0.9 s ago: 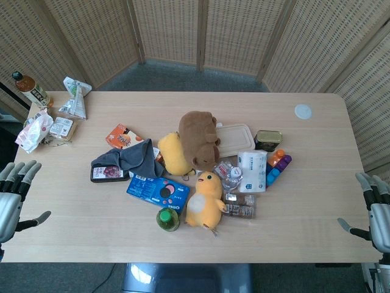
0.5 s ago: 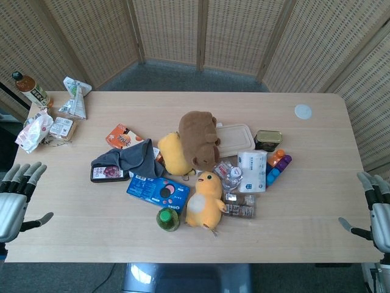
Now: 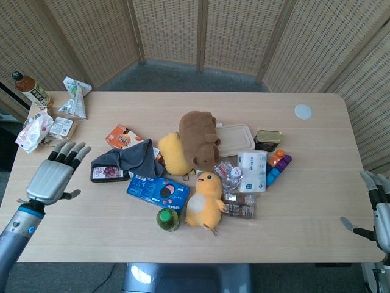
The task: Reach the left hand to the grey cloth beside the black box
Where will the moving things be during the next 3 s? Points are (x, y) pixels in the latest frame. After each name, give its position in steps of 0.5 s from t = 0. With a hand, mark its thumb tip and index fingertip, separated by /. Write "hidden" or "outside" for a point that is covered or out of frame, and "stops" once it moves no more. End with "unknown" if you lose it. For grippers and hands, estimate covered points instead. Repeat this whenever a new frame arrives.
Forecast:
grey cloth: (130, 159) (130, 159) (130, 159) (130, 159) (131, 159) (128, 165) (137, 164)
left hand: (80, 191)/(90, 147) (110, 167)/(127, 142) (121, 174)/(135, 146) (129, 177)/(143, 146) (134, 176)/(149, 143) (136, 172)/(145, 157) (138, 166)/(145, 157)
right hand: (341, 217)/(361, 172) (343, 217)/(365, 171) (346, 216)/(368, 170) stops

